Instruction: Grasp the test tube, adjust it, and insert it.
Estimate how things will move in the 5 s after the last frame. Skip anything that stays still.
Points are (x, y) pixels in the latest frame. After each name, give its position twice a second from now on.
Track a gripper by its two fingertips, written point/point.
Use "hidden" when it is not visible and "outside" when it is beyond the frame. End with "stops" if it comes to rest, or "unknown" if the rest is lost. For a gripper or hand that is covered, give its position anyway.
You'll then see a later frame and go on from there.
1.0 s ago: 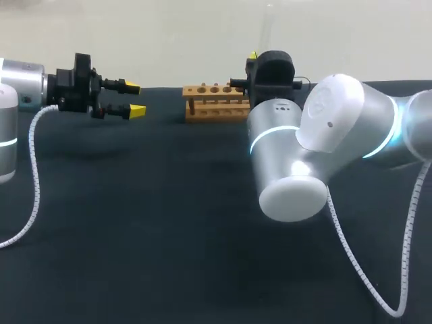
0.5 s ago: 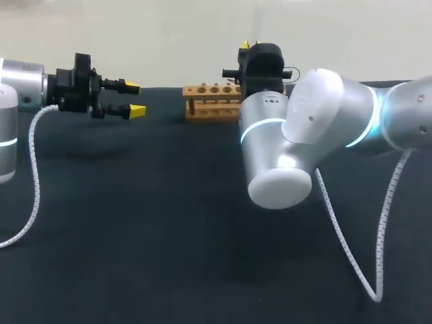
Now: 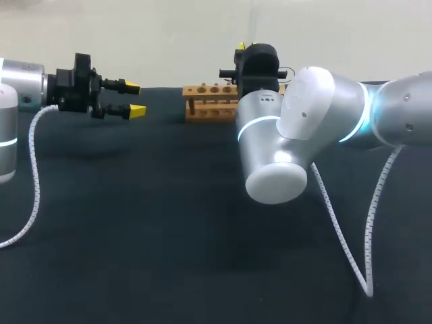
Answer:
clear glass test tube: (251, 40) (253, 43) (255, 45) (257, 46) (259, 49) (260, 54) (259, 60) (259, 67) (259, 80) (259, 81) hidden
robot's right gripper: (243, 47)/(252, 47) (245, 51)/(254, 51) (246, 54)/(255, 54) (249, 53)/(258, 53) (252, 55)/(261, 56) (253, 61)/(261, 62) (252, 66)/(260, 67) (251, 71)/(259, 71) (247, 70)/(260, 71) (244, 63)/(258, 64) (239, 56)/(256, 57)

